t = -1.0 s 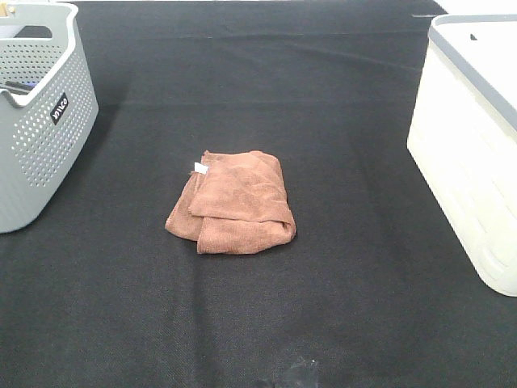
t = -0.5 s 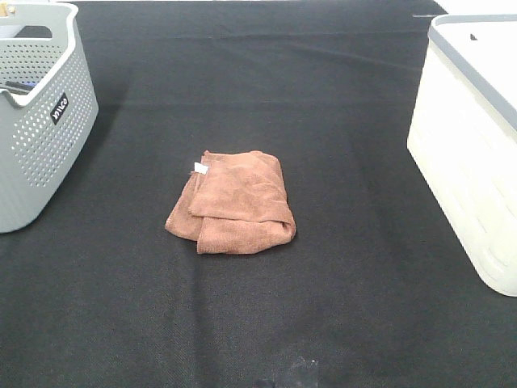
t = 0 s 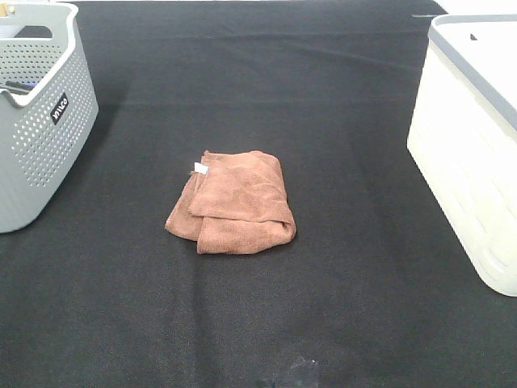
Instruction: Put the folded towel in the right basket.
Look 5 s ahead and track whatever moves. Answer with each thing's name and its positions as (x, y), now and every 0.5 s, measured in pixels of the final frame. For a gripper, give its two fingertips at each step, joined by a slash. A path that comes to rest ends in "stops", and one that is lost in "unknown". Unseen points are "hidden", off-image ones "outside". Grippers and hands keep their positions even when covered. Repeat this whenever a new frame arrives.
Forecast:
folded brown towel: (234, 203) (234, 203) (234, 203) (234, 203) (234, 203) (234, 203) (234, 203) (234, 203) (234, 203) (230, 204) (221, 207)
black robot gripper: outside outside outside outside outside outside outside outside (267, 142)/(330, 168) (242, 176)/(297, 196) (216, 187)/(266, 202)

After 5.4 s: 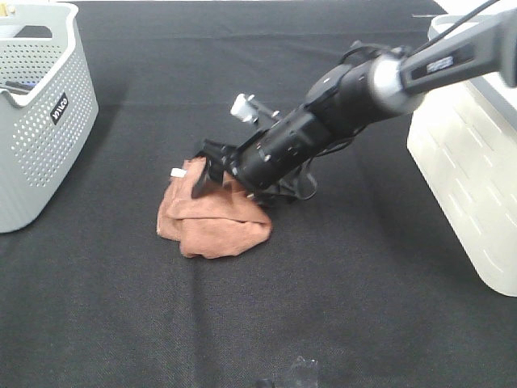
folded brown towel: (213, 209) (221, 154) hidden hidden (514, 84) (515, 96) (515, 105) stops
black robot gripper: (195, 196)/(241, 207) (210, 135)/(237, 145) outside outside outside outside outside outside outside outside outside

